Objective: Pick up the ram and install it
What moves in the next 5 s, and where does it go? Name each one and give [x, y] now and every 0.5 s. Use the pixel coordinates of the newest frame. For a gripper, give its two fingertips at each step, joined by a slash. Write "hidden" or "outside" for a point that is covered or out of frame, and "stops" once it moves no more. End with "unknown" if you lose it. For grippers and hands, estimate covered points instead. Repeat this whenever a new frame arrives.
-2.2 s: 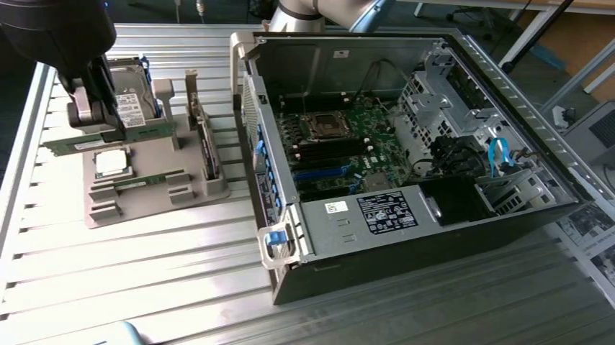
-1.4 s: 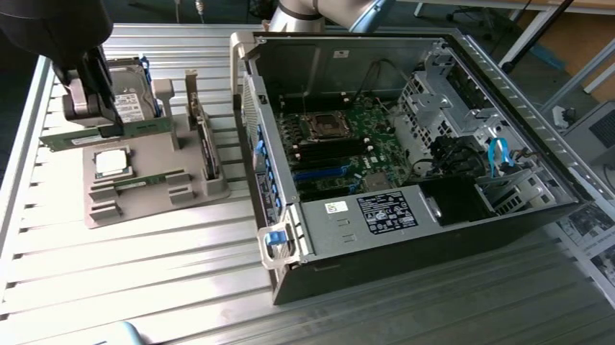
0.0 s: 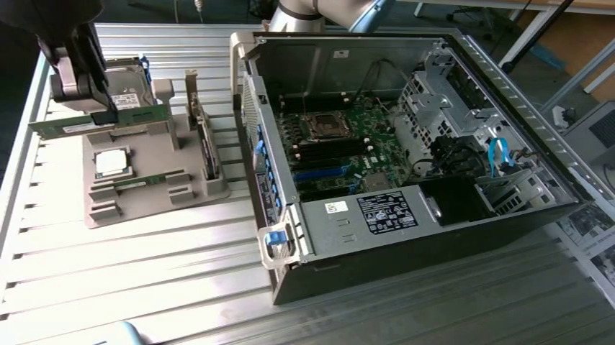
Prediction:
green RAM stick: [102, 122] [99, 118] [97, 115] [95, 111] [95, 109] [95, 107] [95, 104] [97, 103] [103, 103] [109, 103] [114, 103]
gripper: [104, 116]/[104, 118] [102, 112]/[102, 114] [100, 108]/[101, 110] [99, 105]/[99, 107] [97, 101]/[97, 103] [96, 98]/[96, 100] [99, 97]/[99, 99] [103, 97]/[103, 99] [109, 96]/[109, 98] [114, 96]/[115, 98] [119, 96]/[119, 98]

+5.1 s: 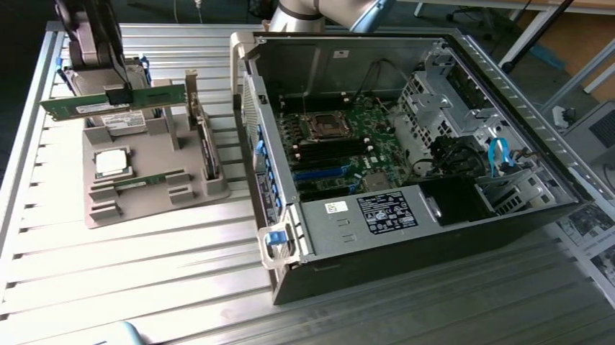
green RAM stick: [115, 103] [119, 103] [123, 103] [127, 103] [131, 104] [134, 104] [138, 105] [143, 106] [148, 107] [153, 108] [158, 108]
gripper: [120, 96]/[120, 98] [125, 96]/[125, 98] [128, 96]/[128, 98] [133, 96]/[134, 98] [135, 97]/[135, 99] [139, 98]/[139, 99] [143, 98]/[143, 100] [147, 99]/[147, 101] [152, 100]/[153, 102] [159, 101]/[159, 102] [163, 102]/[164, 103]

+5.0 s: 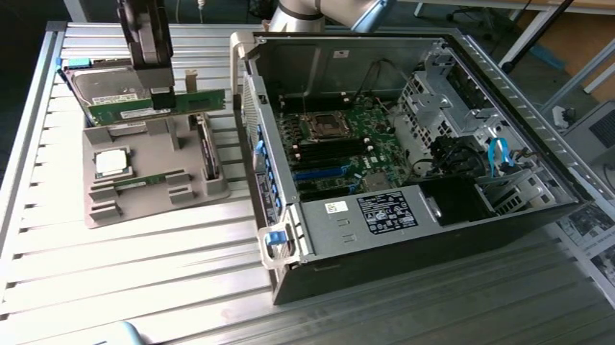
green RAM stick: [158, 108] [163, 109] [169, 111] [175, 112] [181, 114] [186, 116] [192, 117] [198, 118] [204, 120] [210, 121] [216, 122]
gripper: [163, 102]/[164, 103] [168, 103]/[168, 105] [172, 105]/[172, 106] [177, 106]/[177, 108] [185, 108]/[185, 110] [192, 109]/[192, 111] [197, 110]/[198, 112] [203, 112]/[203, 113] [209, 112]/[210, 114] [215, 113]/[216, 115] [220, 115]/[221, 116]

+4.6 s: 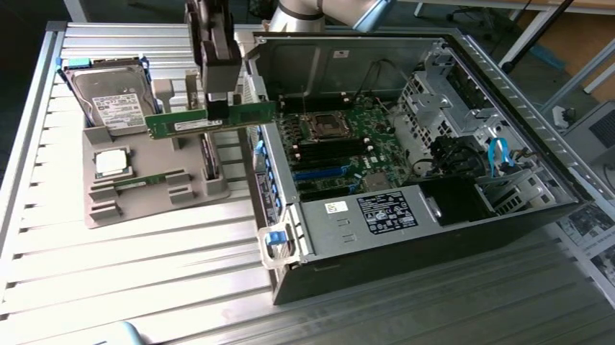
green RAM stick: [211, 121] [217, 122] [223, 123] [228, 124] [234, 124] [238, 126] [245, 126] [252, 126] [258, 126] [265, 127] [272, 127]
gripper: [216, 113]/[217, 115] [222, 115]/[222, 116] [228, 116]/[229, 117] [234, 116]/[234, 118] [238, 117]/[238, 118] [243, 118]/[243, 119] [249, 118]/[250, 120] [256, 119]/[256, 120] [262, 119]/[263, 121] [270, 120]/[271, 121] [276, 120]/[277, 121]

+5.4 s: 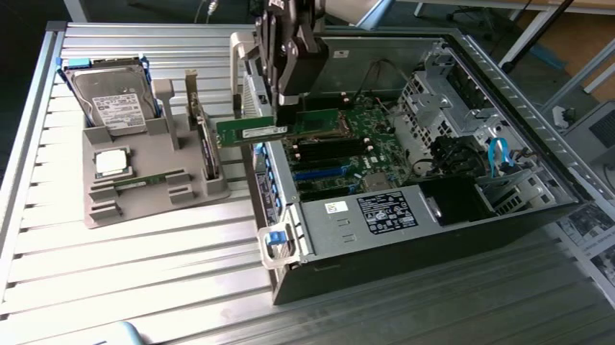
green RAM stick: [278, 127] [285, 128] [293, 128] [300, 129] [307, 129] [315, 129] [321, 129] [326, 127] [331, 126] [333, 122] [336, 119]
gripper: [282, 121]/[283, 122] [288, 121]/[289, 122] [294, 121]/[295, 123] [302, 122]/[303, 123] [309, 122]/[310, 123] [317, 122]/[318, 123] [323, 122]/[324, 123] [328, 121]/[329, 122] [332, 118]/[333, 119] [335, 115]/[336, 116] [337, 111]/[338, 113]

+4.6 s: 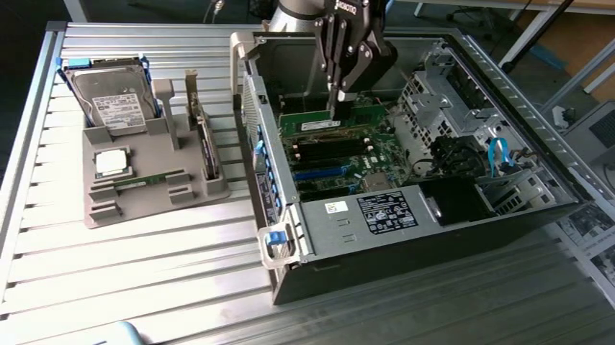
green RAM stick: [333, 121] [336, 118] [339, 115] [343, 111] [348, 107] [352, 104] [358, 102] [364, 100] [370, 98] [376, 96] [382, 95]
gripper: [335, 114]/[336, 115] [338, 111]/[339, 112] [341, 108]/[342, 109] [344, 105]/[345, 106] [347, 102]/[349, 103] [352, 99]/[353, 100] [359, 96]/[360, 98] [365, 94]/[366, 95] [371, 92]/[372, 93] [378, 90]/[379, 91] [384, 88]/[385, 90]

